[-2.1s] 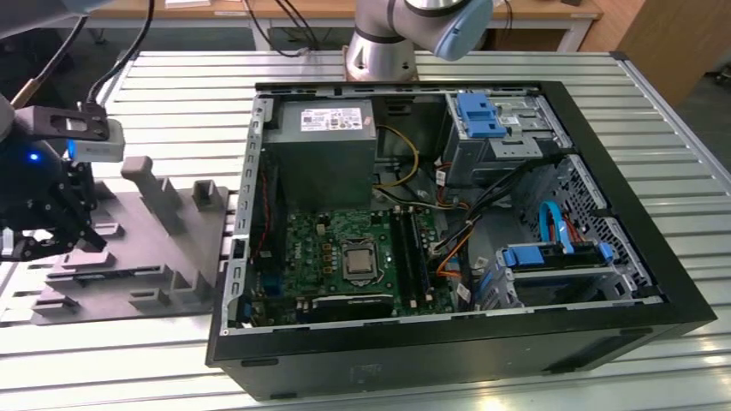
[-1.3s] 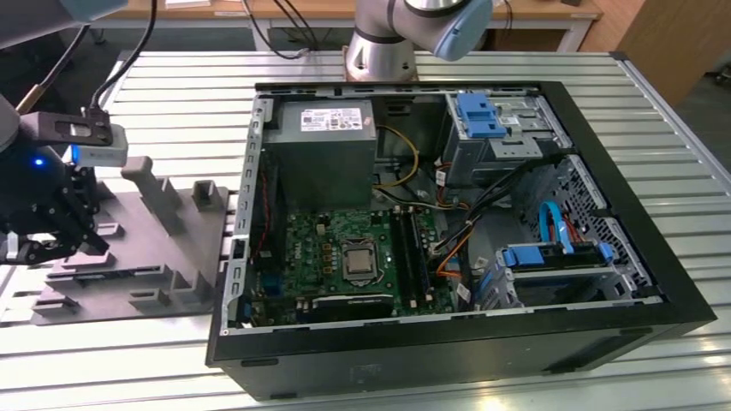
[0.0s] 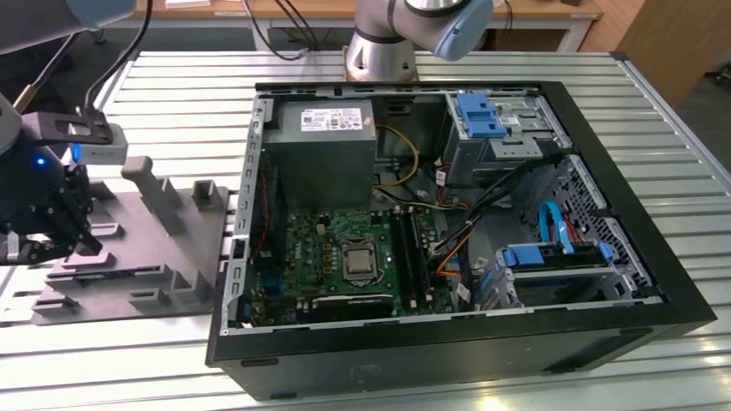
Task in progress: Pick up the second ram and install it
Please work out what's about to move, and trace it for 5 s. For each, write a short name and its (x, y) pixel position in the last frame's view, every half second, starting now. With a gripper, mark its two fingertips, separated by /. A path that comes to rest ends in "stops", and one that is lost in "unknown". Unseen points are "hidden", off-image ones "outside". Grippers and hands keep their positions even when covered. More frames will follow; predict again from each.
gripper: (95, 260)/(95, 260) (90, 261)/(90, 261) (90, 262)/(90, 262) (91, 260)/(90, 265) (93, 254)/(88, 270) (96, 255)/(90, 275) (100, 259)/(94, 278) (104, 262)/(98, 281) (108, 266)/(102, 284) (112, 269)/(106, 288) (115, 272)/(110, 290)

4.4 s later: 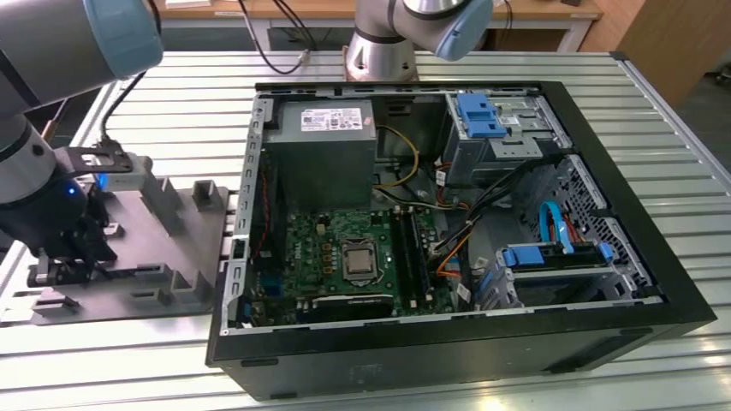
RAM stick: (106, 275) (106, 275) (106, 274) (106, 274) (106, 273) (106, 273) (105, 272) (104, 272) (103, 271) (101, 269) (95, 261)
gripper: (111, 268)/(105, 287) (114, 271)/(109, 290) (116, 273)/(110, 291) (116, 273)/(110, 291) (115, 276)/(112, 288) (114, 281)/(113, 283) (114, 281)/(113, 283) (114, 281)/(113, 283) (113, 280)/(113, 283) (109, 276)/(108, 279) (102, 269)/(101, 272)

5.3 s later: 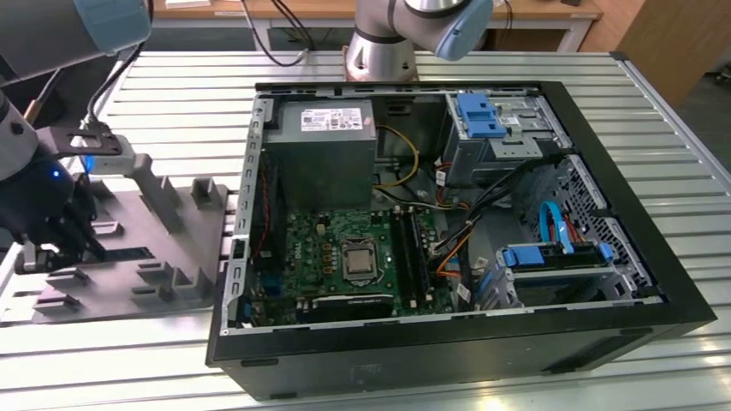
RAM stick: (91, 257) (87, 250) (82, 243) (77, 235) (72, 230) (67, 224) (62, 219) (57, 214) (53, 209) (49, 204) (45, 199)
gripper: (98, 265)/(98, 268) (93, 258)/(92, 261) (87, 252)/(86, 255) (81, 245)/(80, 248) (76, 240)/(75, 243) (71, 234)/(70, 237) (66, 229)/(65, 232) (61, 224)/(60, 227) (57, 219)/(56, 222) (52, 213)/(51, 216) (47, 207)/(46, 211)

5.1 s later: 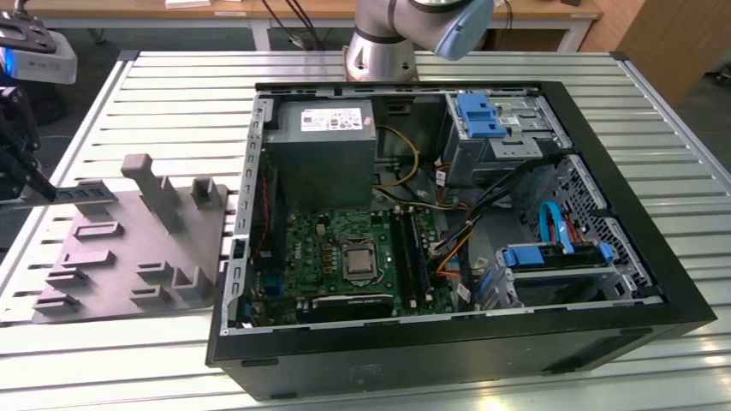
RAM stick: (45, 198) (39, 191) (34, 185) (30, 178) (23, 170) (18, 163) (14, 156) (10, 150) (7, 144) stops
gripper: (46, 206)/(45, 209) (41, 200)/(40, 203) (36, 194)/(35, 198) (31, 188)/(30, 191) (25, 181)/(24, 184) (19, 174)/(18, 177) (14, 167)/(13, 171) (10, 161)/(8, 165) (5, 156)/(4, 159) (1, 149)/outside (0, 149)/outside

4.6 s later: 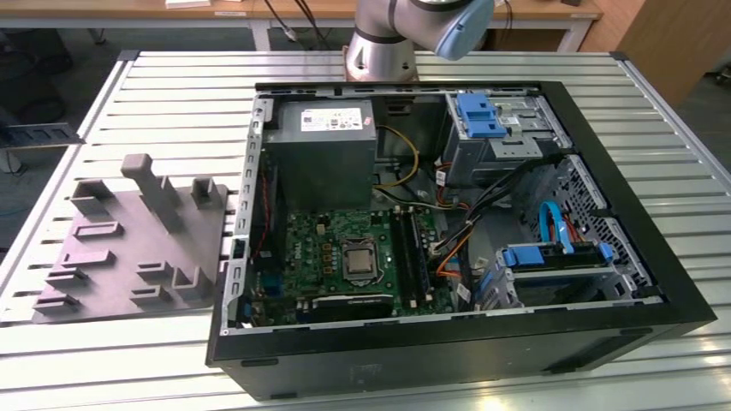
RAM stick: (3, 137) (4, 141) (5, 146) (6, 150) (7, 154) (36, 158) (61, 159) (86, 160) (111, 160) (140, 159) (163, 159)
gripper: (0, 149)/outside outside outside outside (9, 167)/(7, 170) (39, 169)/(37, 172) (66, 170)/(65, 173) (93, 169)/(92, 173) (119, 169)/(118, 172) (144, 168)/(144, 171) (168, 167)/(168, 170)

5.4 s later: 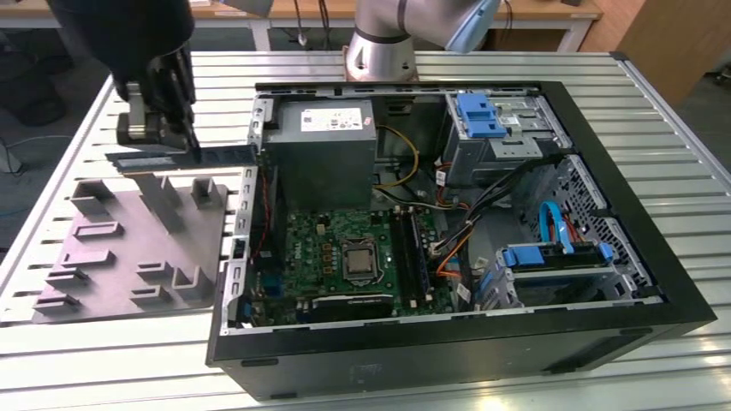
RAM stick: (183, 159) (203, 158) (227, 157) (250, 156) (274, 156) (297, 156) (317, 155) (342, 155) (361, 156) (381, 156) (386, 159)
gripper: (185, 166)/(184, 169) (208, 165)/(208, 169) (233, 164)/(233, 168) (256, 164)/(256, 167) (279, 163)/(279, 166) (301, 162)/(301, 165) (322, 161)/(322, 164) (343, 161)/(343, 164) (363, 160)/(364, 163) (384, 160)/(385, 163) (391, 161)/(392, 164)

